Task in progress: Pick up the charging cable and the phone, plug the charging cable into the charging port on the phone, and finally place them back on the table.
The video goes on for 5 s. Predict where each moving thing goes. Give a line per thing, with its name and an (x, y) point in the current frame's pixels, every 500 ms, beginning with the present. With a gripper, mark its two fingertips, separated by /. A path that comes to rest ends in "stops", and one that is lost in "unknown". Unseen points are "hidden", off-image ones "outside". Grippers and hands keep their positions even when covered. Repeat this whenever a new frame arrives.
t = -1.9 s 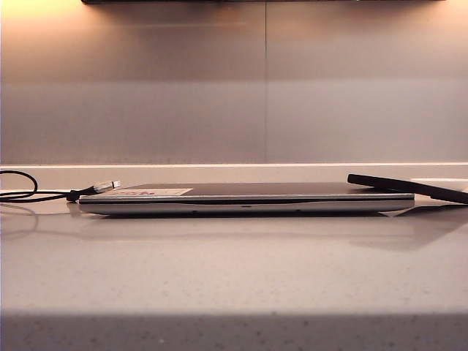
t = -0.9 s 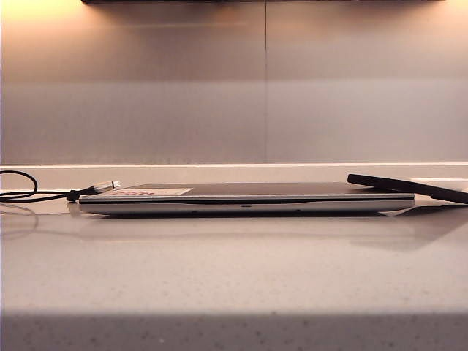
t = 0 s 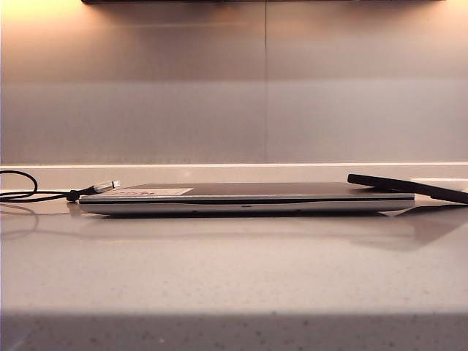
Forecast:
black charging cable: (48, 193) (48, 193) (48, 193) (48, 193) (48, 193) (48, 193) (48, 193) (48, 193) (47, 192) (45, 159) (48, 130)
robot's left gripper: outside (71, 74)/(74, 74) (71, 123)/(73, 124) (56, 153)/(72, 165) (59, 144)/(74, 158) (74, 180)/(88, 195) (74, 189)/(88, 204) (78, 189)/(92, 205) (89, 202)/(91, 205) (103, 136)/(106, 136) (110, 83)/(113, 82)

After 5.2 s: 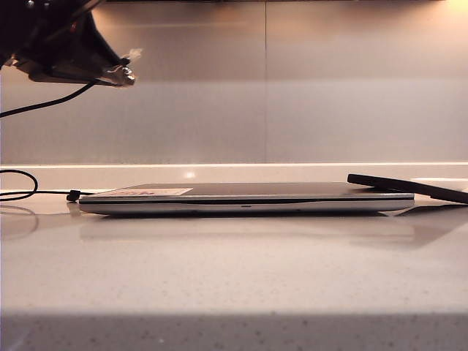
black phone: (411, 188) (411, 188) (411, 188) (411, 188) (411, 188) (409, 187) (403, 186) (396, 181) (389, 171) (402, 149) (423, 136)
robot's right gripper: outside (465, 65)/(466, 66) (418, 121)/(463, 157) (432, 141)/outside (414, 161)/(456, 204) (398, 172)/(433, 215) (397, 175)/(432, 217) (410, 187)/(430, 209) (410, 177)/(414, 181) (424, 145)/(429, 149) (426, 104)/(432, 107)

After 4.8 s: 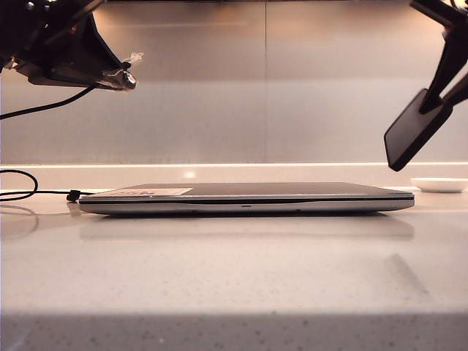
black charging cable: (51, 127) (51, 127) (51, 127) (51, 127) (51, 127) (56, 147) (63, 161) (74, 171) (84, 178) (85, 172) (85, 172)
black phone: (418, 129) (435, 149) (453, 169) (457, 174) (455, 175) (395, 133) (331, 111) (284, 109) (265, 110) (251, 109) (249, 112)
robot's left gripper: (131, 86)/(134, 85) (131, 86)/(134, 85) (131, 86)/(134, 85) (131, 86)/(134, 85) (131, 86)/(134, 85) (147, 106)/(150, 104) (155, 140)/(158, 138) (198, 149)/(202, 145) (229, 148)/(233, 143) (231, 142)/(234, 137) (231, 142)/(234, 137)
robot's right gripper: (425, 113)/(431, 116) (457, 99)/(464, 100) outside outside outside (394, 136)/(399, 138) (311, 109)/(313, 111) (286, 102)/(287, 106) (252, 105)/(253, 109) (242, 108)/(243, 112) (241, 113)/(242, 117)

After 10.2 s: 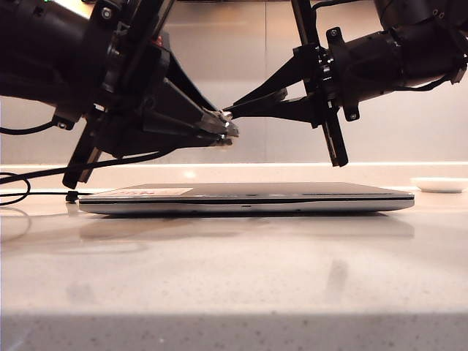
black charging cable: (86, 169) (86, 172) (86, 174) (86, 175) (86, 174) (87, 174) (87, 174) (87, 176) (87, 179) (89, 182) (143, 194)
black phone: (244, 108) (243, 113) (242, 114) (243, 115) (243, 112) (245, 111) (247, 112) (246, 115) (244, 118) (245, 118) (349, 127)
robot's left gripper: (233, 138)/(236, 133) (233, 140)/(236, 135) (233, 145)/(237, 140) (233, 148)/(237, 143) (233, 148)/(237, 143) (233, 147)/(237, 142) (233, 150)/(237, 145) (233, 152)/(236, 147) (234, 154)/(238, 149) (221, 149)/(252, 104) (218, 41)/(221, 36)
robot's right gripper: (235, 108)/(236, 112) (234, 117)/(236, 121) (229, 110)/(231, 114) (232, 113)/(233, 117) (234, 112)/(235, 116) (233, 109)/(235, 113) (238, 114)/(239, 118) (235, 114)/(237, 117) (234, 121)/(236, 125) (238, 116)/(239, 120) (351, 127)/(353, 130)

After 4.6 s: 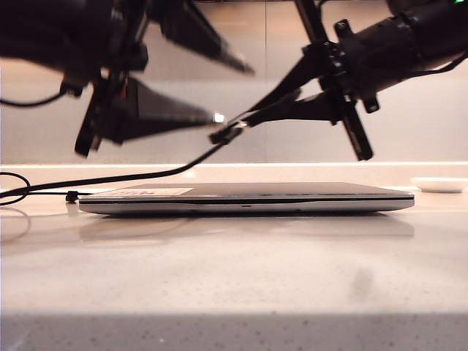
black charging cable: (94, 181) (162, 199) (197, 216) stops
black phone: (255, 117) (385, 131) (441, 161) (442, 178) (443, 195) (443, 201) stops
robot's left gripper: (223, 119)/(253, 69) (191, 42)/(193, 39) (136, 70)/(139, 68) (134, 63)/(137, 61) (106, 21)/(109, 19) (74, 63)/(77, 60) (59, 109)/(62, 107) (36, 51)/(38, 49) outside outside outside
robot's right gripper: (253, 114)/(254, 118) (383, 132)/(386, 135) (440, 161)/(443, 163) (448, 188)/outside outside outside outside stops

